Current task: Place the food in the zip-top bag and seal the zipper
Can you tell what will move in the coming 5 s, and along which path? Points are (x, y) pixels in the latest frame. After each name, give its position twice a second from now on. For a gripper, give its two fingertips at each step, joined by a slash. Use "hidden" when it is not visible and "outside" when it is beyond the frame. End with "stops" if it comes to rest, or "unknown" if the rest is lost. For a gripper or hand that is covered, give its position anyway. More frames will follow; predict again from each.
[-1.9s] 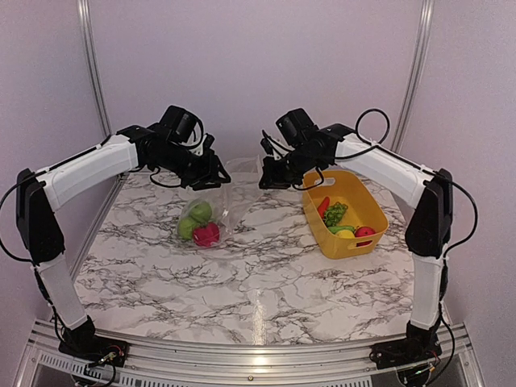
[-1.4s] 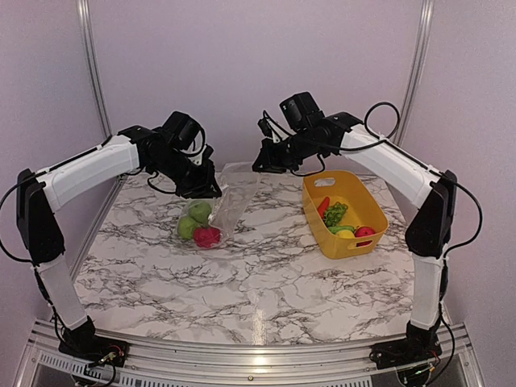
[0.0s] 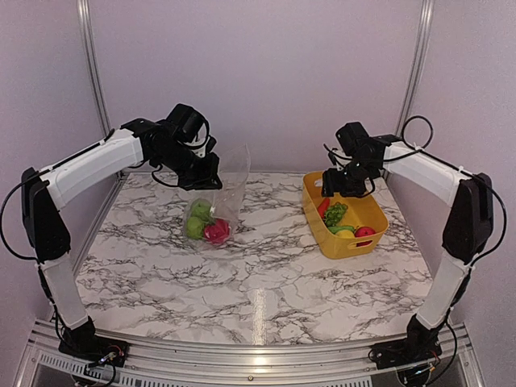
yellow lemon: (344, 237) (344, 237) (344, 237) (344, 236) (342, 226) (317, 183) (278, 156) (245, 149) (227, 178) (215, 207) (213, 207)
robot's left gripper: (220, 187)/(220, 187) (222, 190)/(222, 190) (223, 190)/(223, 190) (223, 190)/(223, 190) (223, 190)/(223, 190) (223, 190)/(223, 190) (222, 190)/(222, 190) (224, 183)/(224, 183) (225, 180)/(225, 180) (225, 179)/(225, 179) (219, 175)/(219, 175)
robot's right gripper: (323, 194)/(341, 194) (332, 227)/(357, 224) (331, 235)/(358, 231) (332, 237)/(355, 234) (332, 226)/(350, 224) (316, 177)/(333, 177) (268, 148)/(281, 154) (238, 143)/(250, 150) (233, 152)/(249, 155) (229, 147)/(250, 151) (288, 135)/(311, 141)

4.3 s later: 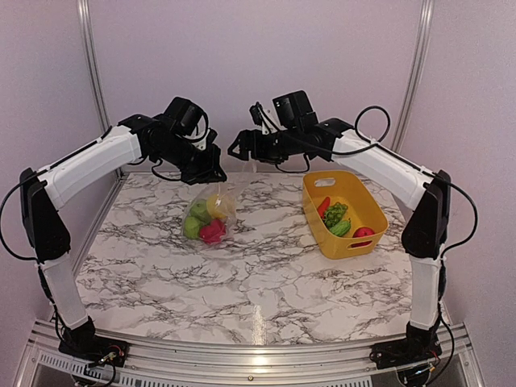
red apple: (364, 237) (364, 237) (364, 237) (364, 237) (364, 237) (364, 237) (363, 237) (360, 238) (358, 235) (357, 230) (347, 206)
robot's right gripper: (229, 152)/(251, 156) (255, 138)/(278, 142) (309, 160)/(332, 164) (326, 195)/(349, 196) (340, 214)/(365, 212) (351, 228)/(376, 224) (351, 235)/(376, 230) (348, 241)/(370, 237) (347, 234)/(366, 231) (347, 226)/(366, 224) (337, 202)/(356, 200)

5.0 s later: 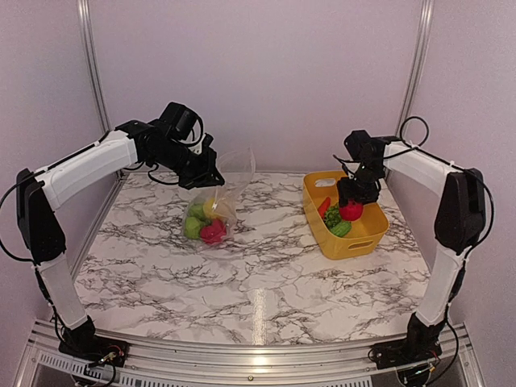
clear zip-top bag: (220, 200) (220, 201) (220, 201) (221, 201) (221, 201) (223, 197) (227, 200) stops
yellow lemon: (215, 209) (216, 209) (216, 209) (216, 210) (217, 210) (227, 212) (232, 217) (234, 220) stops
red apple: (351, 210) (297, 150) (265, 159) (245, 178) (226, 194) (223, 190) (223, 199) (225, 202) stops
red bell pepper: (213, 231) (213, 231) (213, 232) (213, 232) (215, 232) (236, 230) (237, 237) stops
green round fruit: (199, 212) (199, 212) (199, 212) (199, 213) (200, 214) (209, 222) stops
green round fruit: (194, 227) (194, 227) (194, 227) (194, 227) (197, 228) (219, 237) (219, 241) stops
robot's left gripper: (222, 183)/(222, 183) (222, 185)/(222, 185) (223, 185)/(223, 185) (223, 184)/(223, 184) (223, 184)/(223, 184) (222, 163)/(222, 163) (224, 169)/(224, 169) (224, 173)/(224, 173) (222, 176)/(222, 176) (220, 175)/(220, 175) (218, 174)/(218, 174)
robot's right gripper: (340, 205)/(358, 204) (287, 141)/(305, 145) (237, 153)/(253, 160) (233, 158)/(251, 164) (236, 146)/(261, 154) (304, 133)/(334, 141) (319, 186)/(343, 190) (343, 212)/(359, 220) (339, 216)/(352, 225) (338, 222)/(350, 231) (340, 223)/(348, 229)

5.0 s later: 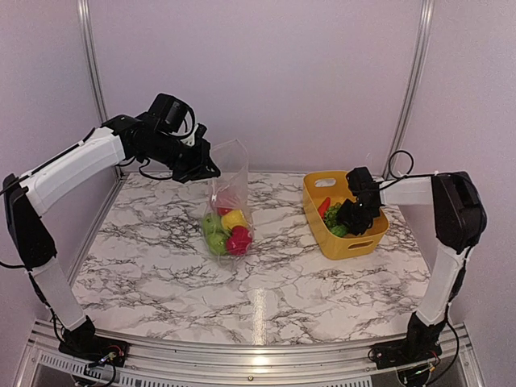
green bumpy cucumber: (340, 229) (341, 215) (332, 167) (297, 148) (266, 145) (256, 148) (249, 161) (246, 209) (246, 218) (245, 217) (244, 211)
green round fruit: (212, 224) (212, 224) (214, 223) (216, 224) (217, 224) (214, 224) (214, 224) (214, 225) (214, 225) (216, 223) (220, 216)
green round fruit: (218, 243) (218, 243) (220, 243) (221, 244) (221, 244) (218, 244) (218, 244) (218, 244) (217, 245) (218, 243) (216, 232)
robot's left gripper: (218, 174)/(218, 174) (218, 174)/(218, 174) (226, 176)/(226, 176) (239, 179)/(239, 179) (242, 180)/(242, 180) (240, 177)/(240, 177) (239, 176)/(239, 176) (238, 179)/(238, 179) (236, 181)/(236, 181) (226, 184)/(235, 180) (219, 165)/(219, 165)
robot's right gripper: (340, 223)/(348, 230) (345, 204)/(352, 210) (331, 151)/(339, 156) (295, 130)/(304, 133) (263, 128)/(272, 129) (254, 131)/(264, 132) (246, 141)/(259, 142) (256, 134)/(277, 136) (247, 169)/(263, 170) (252, 174)/(252, 174) (244, 158)/(255, 160)

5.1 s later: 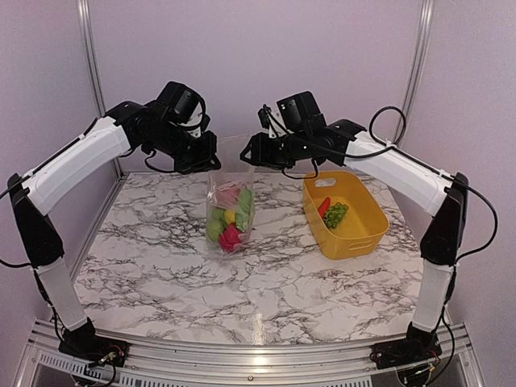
clear zip-top bag: (231, 194) (226, 205) (227, 205) (227, 207) stops
yellow lemon: (231, 216) (222, 226) (222, 227) (223, 227) stops
green bumpy cucumber: (244, 210) (236, 222) (237, 223) (238, 225) stops
green grape bunch: (335, 214) (335, 214) (335, 214) (335, 214) (335, 216) (335, 217) (336, 216) (337, 202) (332, 173) (300, 144) (271, 145)
red bell pepper: (230, 238) (219, 247) stops
green round fruit: (220, 215) (208, 221) stops
green round fruit: (216, 230) (204, 238) stops
robot's left gripper: (219, 167)/(219, 167) (223, 176)/(223, 176) (226, 178)/(226, 178) (227, 182)/(227, 182) (224, 186)/(224, 186) (224, 187)/(224, 187) (224, 187)/(224, 187) (225, 188)/(225, 188) (225, 189)/(225, 189) stops
robot's right gripper: (243, 156)/(256, 159) (301, 144)/(316, 150) (331, 188)/(344, 193) (326, 214)/(339, 218) (321, 218)/(337, 223) (327, 218)/(337, 222) (331, 223)/(337, 225) (344, 207)/(344, 207) (344, 176)/(345, 176) (314, 146)/(315, 146) (284, 144)/(284, 144)

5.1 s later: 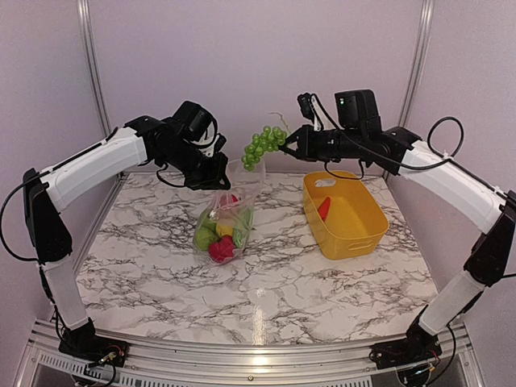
clear zip-top bag: (230, 210) (230, 210) (227, 212) (227, 212) (227, 212) (226, 205) (220, 206) stops
green grape bunch: (264, 145) (251, 161) (241, 169) (238, 177) (238, 184) (233, 190) (218, 223) stops
robot's left gripper: (229, 187)/(229, 187) (229, 187)/(229, 187) (229, 187)/(229, 187) (228, 187)/(228, 187) (228, 186)/(228, 186) (223, 176)/(223, 176) (214, 175)/(214, 175) stops
robot's right gripper: (279, 146)/(279, 146) (265, 163)/(265, 163) (249, 170)/(249, 170) (254, 181)/(254, 181) (238, 172)/(247, 174) (271, 154)/(282, 158) (315, 167)/(327, 172) (318, 182)/(330, 187) (321, 197)/(332, 202) (324, 205)/(333, 210) (321, 204)/(329, 210)

